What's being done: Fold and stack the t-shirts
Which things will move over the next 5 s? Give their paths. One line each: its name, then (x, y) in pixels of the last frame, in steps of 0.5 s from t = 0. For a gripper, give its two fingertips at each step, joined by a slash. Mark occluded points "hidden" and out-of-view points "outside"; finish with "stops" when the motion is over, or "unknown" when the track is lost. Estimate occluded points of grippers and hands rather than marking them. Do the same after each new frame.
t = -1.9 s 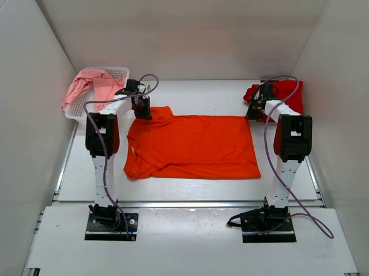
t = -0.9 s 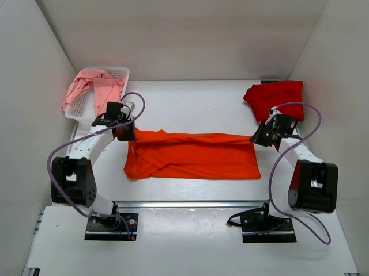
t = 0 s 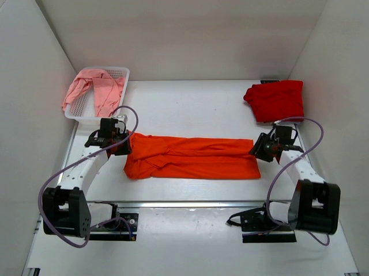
orange t-shirt: (191, 158) (191, 158) (193, 155) (194, 144) (183, 146) (180, 146) (178, 151) (178, 151) (179, 144) (181, 138) (181, 138)
robot's left gripper: (128, 151)/(131, 151) (140, 152)/(142, 152) (153, 152)/(154, 152) (171, 111)/(171, 111) (175, 107)/(176, 107) (174, 95)/(176, 94) (159, 117)/(161, 117) (161, 160)/(163, 160) (169, 145)/(171, 144) (166, 132)/(168, 131) (150, 182)/(158, 181)
robot's right gripper: (250, 153)/(256, 156) (244, 140)/(246, 140) (236, 153)/(238, 154) (217, 170)/(219, 170) (189, 182)/(190, 182) (186, 182)/(187, 182) (183, 185)/(185, 184) (195, 175)/(197, 174) (195, 160)/(196, 160) (199, 157)/(202, 156) (203, 181)/(212, 181)

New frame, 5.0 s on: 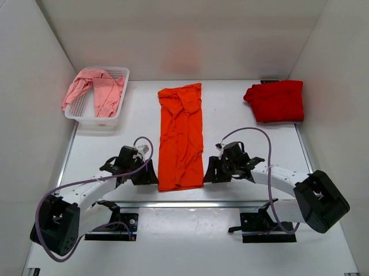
orange t-shirt: (181, 138) (181, 138) (180, 140) (180, 133) (180, 126) (180, 126) (180, 126) (182, 153) (183, 140) (183, 130) (182, 130)
robot's left gripper: (151, 182)/(158, 181) (158, 184)/(164, 183) (158, 195)/(158, 195) (158, 170)/(158, 170) (154, 131)/(160, 128) (152, 166)/(159, 162) (164, 157)/(164, 157) (158, 185)/(158, 185) (160, 136)/(160, 136) (155, 121)/(159, 116) (149, 135)/(152, 131)
robot's right gripper: (203, 181)/(212, 181) (192, 183)/(196, 183) (198, 197)/(199, 197) (199, 171)/(200, 172) (201, 127)/(208, 128) (202, 165)/(210, 167) (195, 159)/(196, 160) (201, 190)/(202, 190) (203, 134)/(204, 135) (206, 123)/(215, 127) (186, 134)/(188, 135)

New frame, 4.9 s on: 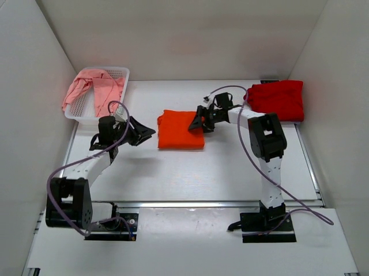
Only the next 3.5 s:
orange t-shirt: (181, 130) (189, 128) (251, 105) (271, 101) (275, 96) stops
robot's left gripper: (151, 135)/(154, 131) (150, 137)/(153, 133) (150, 140)/(154, 136) (150, 143)/(154, 139) (151, 146)/(155, 141) (151, 146)/(158, 139) (152, 142)/(162, 136) unknown
robot's right gripper: (189, 130)/(196, 133) (202, 129)/(203, 128) (256, 98)/(259, 97) (290, 95)/(292, 95) (296, 86)/(298, 86) (292, 87)/(297, 88) (276, 89)/(300, 95) unknown

